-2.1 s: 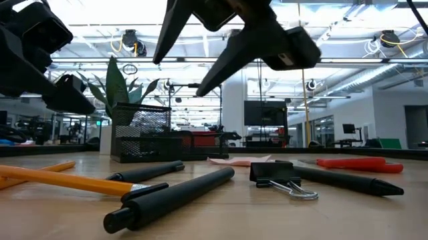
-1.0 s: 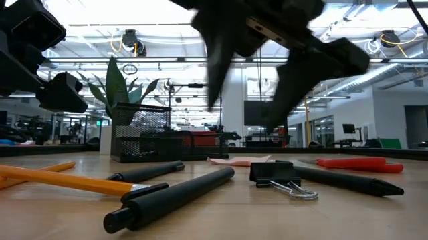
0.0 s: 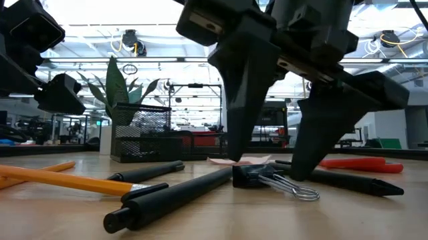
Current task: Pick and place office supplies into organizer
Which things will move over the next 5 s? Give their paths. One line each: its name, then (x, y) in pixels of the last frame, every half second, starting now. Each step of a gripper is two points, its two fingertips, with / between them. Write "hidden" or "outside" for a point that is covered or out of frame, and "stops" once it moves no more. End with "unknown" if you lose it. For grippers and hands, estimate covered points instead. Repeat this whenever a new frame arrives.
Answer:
black binder clip: (269, 181) (264, 181) (264, 181) (266, 181) (267, 181) (268, 179) (262, 170) (248, 159) (216, 147) (172, 129) (165, 125)
robot's right gripper: (237, 159)/(296, 178) (238, 195)/(298, 208) (260, 207)/(306, 210) (279, 219)/(314, 216) outside/(329, 233) (286, 226)/(307, 221) (252, 181)/(271, 180) (236, 157)/(253, 156) (209, 149)/(225, 149) (157, 122)/(171, 126) (157, 123)/(170, 127)

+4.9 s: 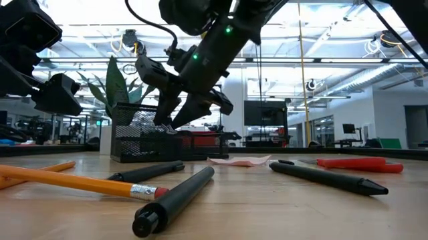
black binder clip: (167, 127) (158, 121) (151, 135) (143, 149) (142, 152) (142, 152) (142, 152) (142, 152) (142, 152) hidden hidden
yellow pencil with eraser: (74, 181) (74, 181) (74, 181) (74, 181) (74, 181) (74, 181) (74, 181) (74, 181) (74, 181) (75, 178) (74, 155)
black pen: (144, 173) (144, 173) (144, 173) (144, 173) (144, 173) (144, 173) (144, 173) (144, 173) (144, 173) (148, 172) (153, 171)
robot's left gripper: (82, 112)/(32, 93) (82, 113)/(32, 93) (81, 113)/(31, 93) (81, 114)/(31, 96) (81, 112)/(33, 90) (85, 111)/(40, 91) (87, 110)/(44, 92) (87, 111)/(44, 94) (87, 112)/(44, 94) (86, 112)/(44, 95) (84, 102)/(42, 67)
robot's right gripper: (159, 124)/(172, 127) (150, 118)/(164, 123) (145, 114)/(163, 121) (103, 94)/(125, 113) outside/(58, 27) outside/(91, 30) (43, 65)/(80, 84) (20, 98)/(62, 109) (33, 175)/(73, 169) (58, 185)/(66, 182) (75, 175)/(79, 173)

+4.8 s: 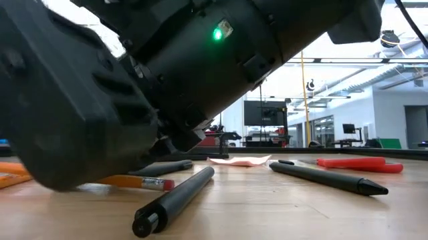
yellow pencil with eraser: (76, 175) (71, 131) (70, 114) (70, 100) (70, 91) (70, 91) (72, 86) (81, 50) (77, 3) hidden (84, 0)
robot's left gripper: (86, 112)/(47, 89) (57, 102)/(10, 41) (39, 110)/(17, 41) (9, 135)/outside (5, 112)/outside (5, 89)/(2, 80) (6, 89)/(3, 83) (55, 48)/(53, 45) (62, 8)/(59, 4) outside (72, 1)/outside
robot's right gripper: (68, 179)/(75, 176) (77, 132)/(83, 131) (95, 113)/(98, 111) (90, 107)/(93, 105) (82, 96)/(85, 94) (83, 97)/(86, 95) (93, 45)/(100, 44) outside outside outside/(218, 5) outside

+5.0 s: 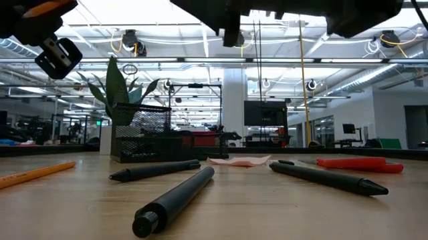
yellow pencil with eraser: (84, 0) (87, 0) (87, 0) (91, 0) (134, 49) (211, 140) (226, 158) stops
robot's left gripper: (72, 1)/outside (76, 4)/outside (76, 5)/outside (76, 5)/outside (88, 24)/(78, 8) (93, 67)/(68, 29) (91, 76)/(66, 43) (95, 76)/(74, 47) (95, 74)/(74, 44) stops
robot's right gripper: outside outside outside outside outside outside (143, 5)/(143, 5) (151, 56)/(151, 56) (192, 122)/(197, 125) (220, 149)/(223, 147) (240, 164)/(241, 160)

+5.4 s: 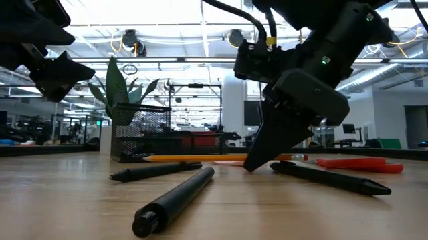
yellow pencil with eraser: (225, 157) (199, 130) (172, 102) (153, 82) (151, 79) (145, 69) (140, 67) (139, 67) (140, 71) (138, 72) (137, 72)
robot's left gripper: (95, 74)/(74, 43) (97, 72)/(78, 39) (97, 83)/(89, 42) (90, 96)/(98, 55) (87, 75)/(95, 30) (78, 90)/(90, 39) (80, 91)/(90, 46) (107, 77)/(112, 56) (108, 62)/(111, 40) (94, 79)/(97, 59) (95, 68)/(95, 65)
robot's right gripper: (248, 168)/(249, 166) (233, 157)/(234, 157) (201, 125)/(201, 125) (183, 96)/(182, 95) (178, 89)/(178, 88) (174, 85)/(174, 84) (172, 85)/(172, 84) (170, 84)/(170, 83) (167, 83)/(167, 83) (165, 81)/(165, 81) (164, 94)/(164, 94)

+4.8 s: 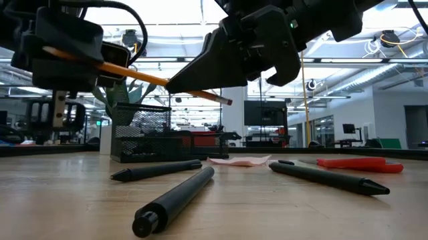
yellow pencil with eraser: (138, 75) (135, 68) (135, 58) (150, 40) (165, 22) (172, 15) (174, 15) (182, 16) (187, 16) (186, 12) (183, 4)
robot's left gripper: (99, 71)/(100, 65) (86, 68)/(86, 66) (90, 68)/(90, 67) (132, 42)/(131, 40) (158, 36)/(158, 35) (165, 27)/(163, 24) (166, 29)/(166, 28) (168, 32)/(167, 28) (169, 27)/(168, 26) (169, 24)/(169, 23) (169, 8)/(169, 8)
robot's right gripper: (167, 88)/(167, 88) (160, 80)/(161, 80) outside outside outside outside/(223, 9) outside/(211, 3) outside outside outside outside

